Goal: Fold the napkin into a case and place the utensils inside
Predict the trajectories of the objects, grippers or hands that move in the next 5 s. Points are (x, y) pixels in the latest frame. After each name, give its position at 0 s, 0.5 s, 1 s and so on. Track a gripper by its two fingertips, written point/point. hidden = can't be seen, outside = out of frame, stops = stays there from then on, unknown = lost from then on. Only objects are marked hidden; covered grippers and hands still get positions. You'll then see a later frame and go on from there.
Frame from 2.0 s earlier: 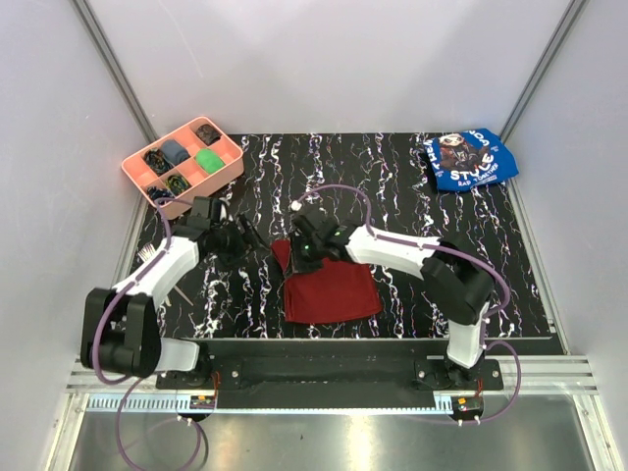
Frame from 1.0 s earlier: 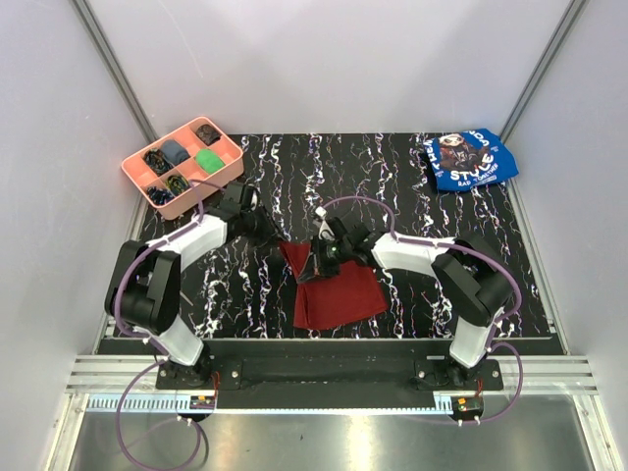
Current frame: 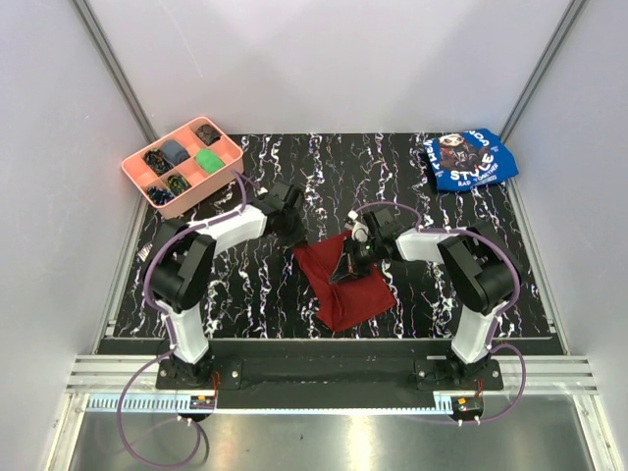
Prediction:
dark red napkin: (345, 281) (348, 282) (352, 284) (354, 285) (354, 285) (354, 285) (354, 285) (354, 284) (357, 284) (363, 284) (367, 284)
left gripper: (298, 246)/(305, 242) (304, 247)/(312, 244) (311, 248)/(320, 244) (315, 248)/(325, 244) (317, 248)/(326, 244) (317, 248)/(327, 244) (317, 248)/(327, 244) (317, 247)/(327, 243) (321, 243)/(330, 239) (329, 244)/(338, 240) (336, 243)/(346, 239)
right gripper: (330, 281)/(335, 284) (332, 285)/(337, 288) (336, 286)/(341, 289) (335, 289)/(348, 292) (331, 299)/(347, 299) (337, 302)/(354, 301) (346, 303)/(363, 301) (342, 307)/(356, 305) (350, 312)/(356, 313) (356, 313)/(363, 314) (356, 312)/(366, 313)

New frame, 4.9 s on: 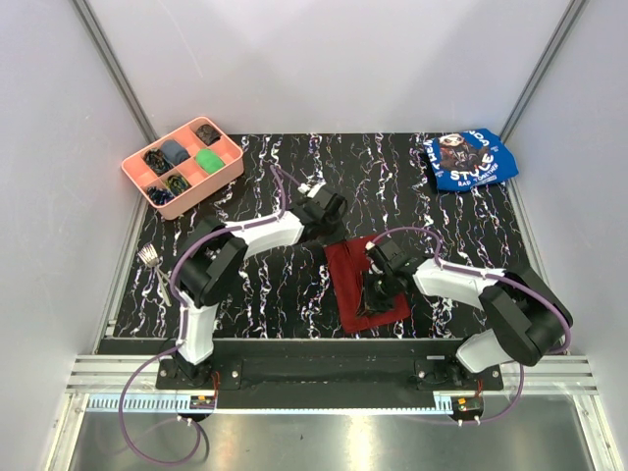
dark red napkin: (366, 285) (368, 281) (369, 281) (352, 284) (348, 285) stops
left gripper: (335, 244)/(344, 240) (340, 239)/(353, 236) (331, 231)/(344, 224) (325, 252)/(336, 248) (325, 250)/(334, 247) (320, 251)/(332, 249) (318, 249)/(331, 247) (321, 250)/(333, 249) (316, 232)/(327, 229) (309, 241)/(318, 238) (307, 249)/(314, 246)
right gripper: (357, 315)/(364, 316) (354, 300)/(371, 304) (370, 271)/(379, 274) (350, 278)/(357, 280) (353, 263)/(360, 265) (348, 256)/(354, 258) (346, 254)/(351, 256) (345, 254)/(351, 256) (345, 254)/(351, 256) (337, 244)/(344, 246) (330, 243)/(338, 244)

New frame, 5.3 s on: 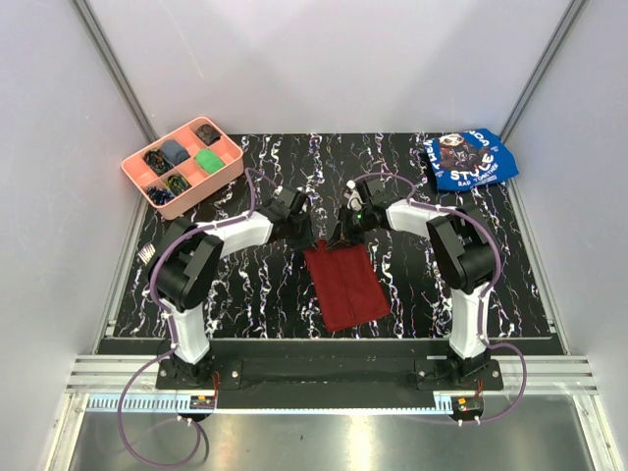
left gripper: (308, 251)/(316, 248) (308, 252)/(316, 249) (311, 247)/(320, 244) (323, 281)/(333, 278) (324, 313)/(334, 310) (326, 316)/(336, 314) (328, 323)/(337, 320) (329, 323)/(338, 320) (328, 323)/(338, 320) (332, 305)/(346, 306) (337, 309)/(350, 310)
right gripper: (327, 247)/(335, 248) (330, 245)/(338, 246) (339, 256)/(347, 259) (342, 293)/(350, 295) (337, 269)/(345, 271) (334, 249)/(340, 250) (331, 244)/(338, 245) (331, 242)/(338, 243) (342, 241)/(350, 244) (371, 255)/(382, 264) (372, 282)/(382, 290)

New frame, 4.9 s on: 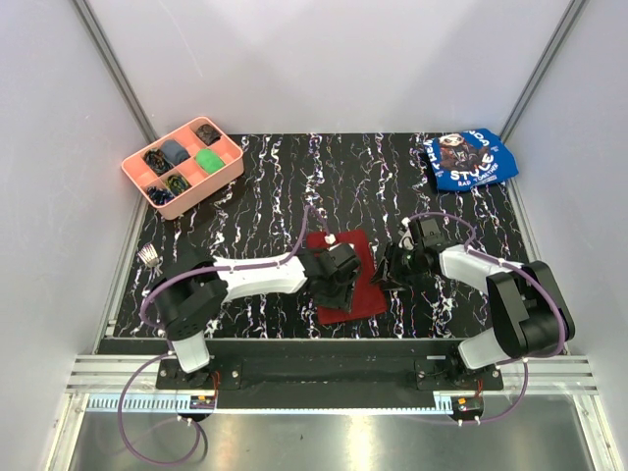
left gripper: (338, 309)/(350, 310) (336, 307)/(349, 308) (337, 306)/(350, 307) (339, 305)/(353, 306) (317, 277)/(329, 275) (373, 303)/(385, 303) (391, 314)/(404, 307) (386, 315)/(398, 309) (354, 305)/(364, 302) (350, 308)/(360, 305) (348, 310)/(358, 308)
right gripper: (372, 281)/(383, 289) (370, 287)/(379, 291) (371, 289)/(379, 293) (370, 288)/(379, 293) (364, 273)/(378, 277) (391, 263)/(407, 277) (418, 261)/(432, 280) (413, 267)/(428, 285) (380, 257)/(394, 273) (371, 251)/(382, 266) (367, 249)/(373, 257)

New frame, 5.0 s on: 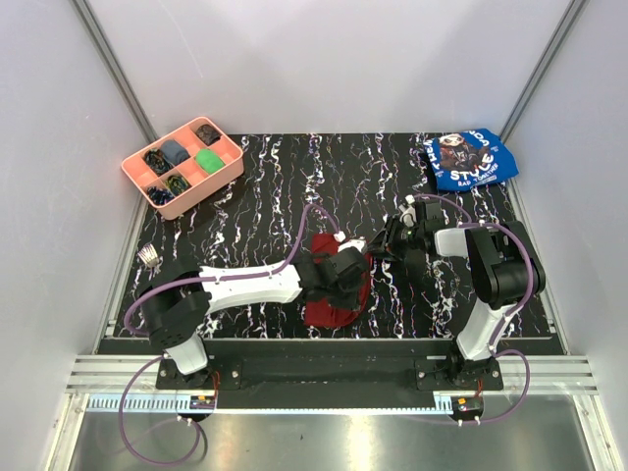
left gripper: (348, 310)/(358, 308) (354, 307)/(369, 308) (323, 268)/(332, 265) (325, 269)/(334, 266) (325, 265)/(334, 262) (318, 263)/(328, 260) (316, 270)/(325, 267) (313, 273)/(323, 269) (307, 280)/(316, 276) stops
right gripper: (367, 249)/(373, 257) (365, 245)/(370, 250) (364, 246)/(369, 250) (353, 245)/(358, 249) (340, 245)/(345, 250) (339, 244)/(344, 249) (331, 248)/(336, 253) (327, 252)/(332, 259) (329, 257)/(333, 264) (322, 258)/(327, 265) (322, 259)/(327, 267)

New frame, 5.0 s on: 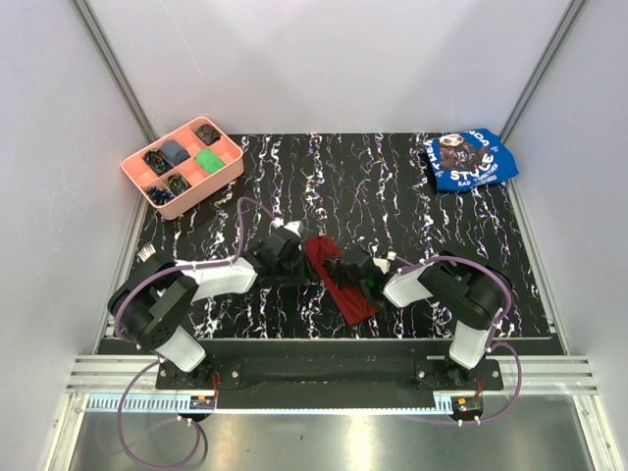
dark red napkin: (341, 282) (334, 278) (332, 278) stops
left gripper: (308, 285)/(317, 279) (293, 284)/(300, 277) (289, 264)/(301, 257) (296, 254)/(308, 247) (290, 253)/(302, 247) (285, 250)/(298, 244) (288, 259)/(298, 254) (286, 257)/(293, 253) stops
right gripper: (324, 261)/(329, 268) (309, 240)/(313, 258) (328, 221)/(343, 234) (339, 284)/(354, 287) (326, 280)/(340, 282) (309, 252)/(323, 254) (304, 249)/(317, 250) (302, 256)/(316, 257) (304, 254)/(316, 255) (304, 253)/(313, 254) (303, 260)/(313, 259)

